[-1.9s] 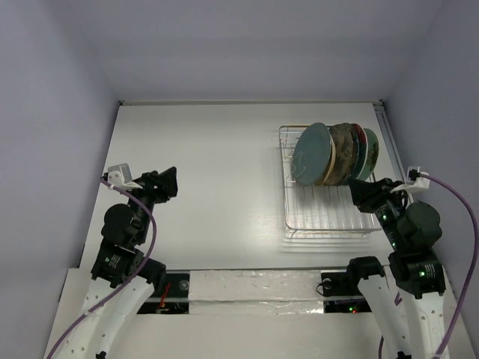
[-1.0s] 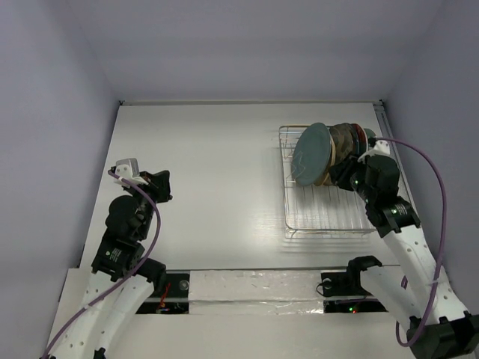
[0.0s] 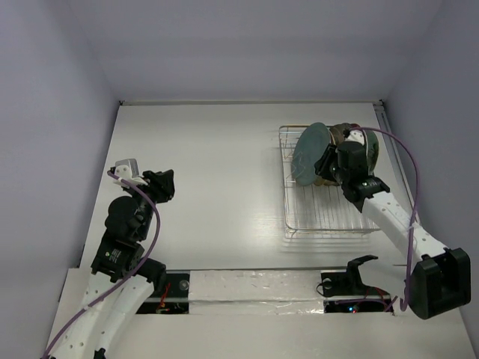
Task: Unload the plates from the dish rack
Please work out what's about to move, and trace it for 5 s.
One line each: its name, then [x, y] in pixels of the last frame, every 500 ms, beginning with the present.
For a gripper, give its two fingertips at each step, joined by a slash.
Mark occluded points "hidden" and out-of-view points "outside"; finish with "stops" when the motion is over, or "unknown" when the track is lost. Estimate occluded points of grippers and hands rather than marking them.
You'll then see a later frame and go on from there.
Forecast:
plain teal plate: [311, 154] [310, 153] [314, 140] [281, 134] [196, 169] [204, 174] [214, 182] stops
right gripper: [315, 165]/[320, 172] [313, 162]/[319, 167] [319, 153]/[324, 156] [293, 148]/[297, 152] [213, 168]/[216, 172] [219, 178]/[224, 183] [231, 189]/[236, 193] [244, 186]/[253, 191] [302, 160]/[312, 166] [309, 155]/[318, 159] [316, 150]/[323, 152]

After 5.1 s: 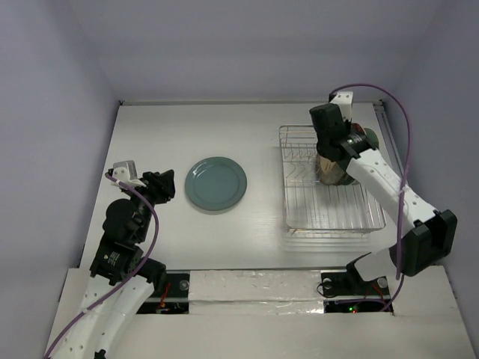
tan plate with bird: [327, 153] [273, 132] [210, 175] [214, 179] [217, 182] stops
grey plate with reindeer: [334, 154] [334, 154] [334, 154] [334, 154] [334, 154] [334, 154] [334, 154] [334, 154] [334, 153] [338, 150] [327, 144]
right gripper: [318, 148]/[325, 150] [289, 135]/[292, 141] [225, 172]/[230, 177] [224, 179]/[235, 184] [225, 185]/[239, 190] [253, 178]/[259, 185] [331, 163]/[340, 169] [335, 160]/[342, 165] [331, 154]/[337, 158] [336, 146]/[342, 150] [338, 143]/[343, 148]

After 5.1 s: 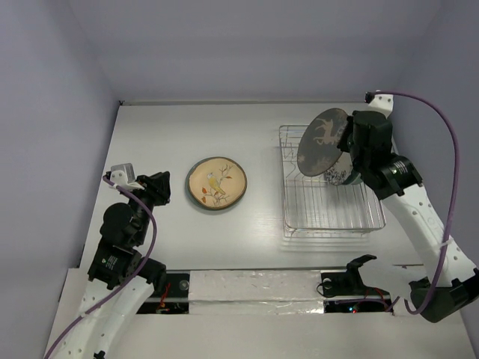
grey plate with reindeer: [323, 142] [269, 150] [220, 176] [218, 177] [221, 179] stops
white plate with blue floral rim: [341, 153] [341, 153] [341, 153] [341, 153] [341, 153] [341, 153] [341, 153] [341, 153] [340, 152] [339, 134] [284, 141]
right gripper: [338, 144]/[343, 148] [292, 139]/[296, 145] [239, 162]/[243, 167] [233, 166]/[241, 171] [231, 171]/[242, 175] [238, 171]/[247, 176] [292, 160]/[299, 167] [339, 153]/[346, 160] [338, 153]/[344, 157] [343, 142]/[348, 146] [296, 149]/[301, 153]

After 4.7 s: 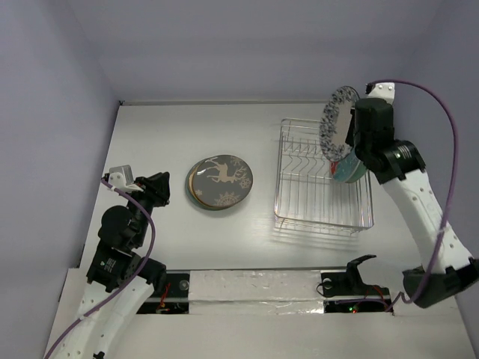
white plate with blue floral rim: [340, 123] [246, 153] [219, 170] [217, 175] [219, 180] stops
red plate with teal flower: [348, 152] [348, 152] [348, 152] [348, 152] [348, 152] [348, 152] [348, 152] [348, 152] [349, 151] [345, 139] [275, 128]
left gripper: [143, 177]/[168, 173] [144, 176]/[169, 172] [144, 176]/[169, 172] [144, 176]/[169, 172] [144, 176]/[169, 172] [143, 177]/[169, 173] [141, 179]/[165, 173] [151, 177]/[166, 175] [159, 176]/[168, 176] stops
right gripper: [347, 137]/[352, 141] [262, 158]/[267, 162] [236, 173]/[240, 178] [232, 180]/[237, 184] [226, 189]/[239, 193] [240, 191]/[248, 198] [308, 168]/[315, 175] [335, 158]/[344, 164] [340, 155]/[347, 159] [346, 151]/[352, 155] [293, 139]/[297, 145]

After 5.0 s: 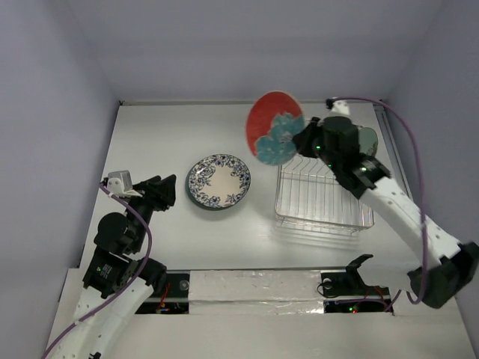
red plate with teal flower: [275, 128] [244, 151] [219, 170] [218, 174] stops
pale green plate with flower: [358, 155] [358, 155] [358, 155] [358, 155] [358, 155] [358, 155] [358, 155] [362, 151] [372, 137] [316, 128] [242, 147]
wire dish rack: [325, 174] [325, 174] [325, 174] [325, 174] [325, 174] [325, 174] [325, 174] [328, 171] [333, 167] stops
right gripper: [293, 139]/[297, 145] [261, 159]/[265, 165] [235, 176]/[239, 181] [231, 184]/[242, 188] [262, 173]/[269, 183] [329, 160]/[335, 171] [361, 156]/[369, 163] [357, 149]/[363, 153] [363, 134]/[369, 138] [322, 130]/[326, 135] [260, 150]/[264, 155]

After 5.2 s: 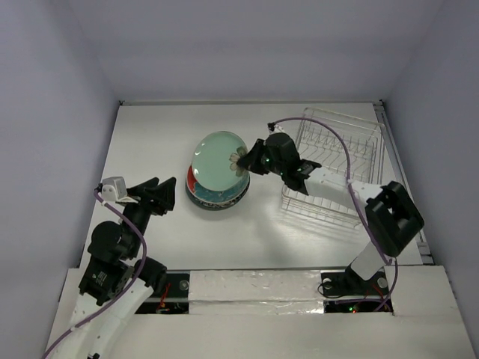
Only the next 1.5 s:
pale green plate with flower: [220, 161] [217, 171] [217, 177] [217, 177]
right gripper: [237, 162]/[242, 167] [230, 172]/[236, 177] [229, 180]/[244, 186] [271, 169]/[281, 186]

